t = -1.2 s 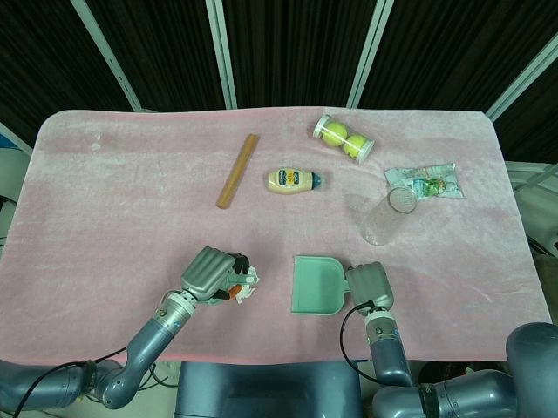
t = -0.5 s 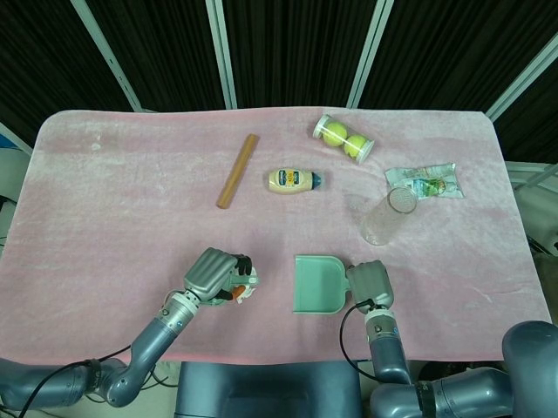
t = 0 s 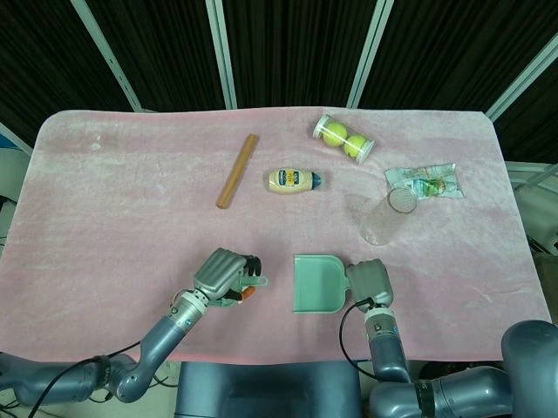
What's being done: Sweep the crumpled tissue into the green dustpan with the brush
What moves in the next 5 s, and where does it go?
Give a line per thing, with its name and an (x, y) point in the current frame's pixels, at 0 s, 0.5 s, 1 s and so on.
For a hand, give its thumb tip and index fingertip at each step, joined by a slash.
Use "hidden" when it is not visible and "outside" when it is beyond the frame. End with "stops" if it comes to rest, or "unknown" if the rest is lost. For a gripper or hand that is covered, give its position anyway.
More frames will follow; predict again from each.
green hand brush: (232, 285) (251, 285) (274, 284) (271, 280) (262, 275) (262, 281) (297, 283) (303, 279) (290, 273) (288, 278) (303, 279)
green dustpan: (329, 283) (327, 283) (323, 283) (320, 284) (317, 285) (316, 286) (315, 286) (314, 287) stops
crumpled white tissue: (243, 293) hidden hidden hidden (263, 295) (263, 295) hidden hidden (293, 293) hidden (302, 295)
crumpled white tissue: (251, 277) hidden hidden hidden (278, 280) (278, 280) hidden hidden (304, 278) (303, 278) hidden
left hand: (254, 288)/(258, 274) (274, 288)/(278, 275) (296, 287)/(300, 274) (293, 282)/(296, 269) (282, 277)/(286, 263) (284, 284)/(288, 270) (318, 286)/(320, 272) (323, 282)/(325, 268) (309, 275)/(312, 261) (308, 280)/(310, 266) (324, 282)/(326, 267)
right hand: (350, 280)/(351, 268) (348, 280)/(349, 268) (345, 281)/(346, 269) (342, 282)/(343, 270) (339, 283)/(340, 271) (338, 284)/(339, 272) (337, 285)/(337, 273) (336, 285)/(337, 273) (335, 286)/(336, 274) stops

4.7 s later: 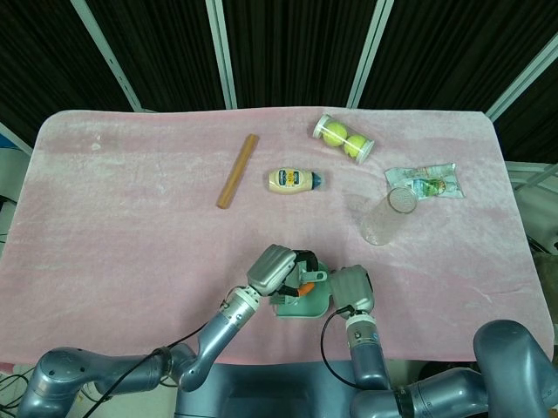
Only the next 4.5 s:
green hand brush: (294, 281) (309, 278) (294, 263) (262, 243) (199, 238) (180, 252) stops
crumpled white tissue: (303, 279) hidden (313, 278) (314, 276) (314, 277) (316, 278) stops
left hand: (314, 284)/(316, 270) (330, 280)/(332, 266) (313, 265)/(315, 251) (282, 246)/(285, 233) (221, 248)/(227, 237) (196, 261)/(211, 235) (194, 255)/(214, 210) (194, 258)/(214, 207) (164, 284)/(182, 228) (117, 314)/(125, 254)
right hand: (333, 286)/(334, 274) (331, 287)/(332, 275) (331, 286)/(332, 274) (333, 285)/(334, 273) (333, 287)/(335, 275) (336, 287)/(337, 275) (336, 287)/(337, 272) (344, 286)/(341, 258) (387, 290)/(375, 243) (437, 315)/(432, 261)

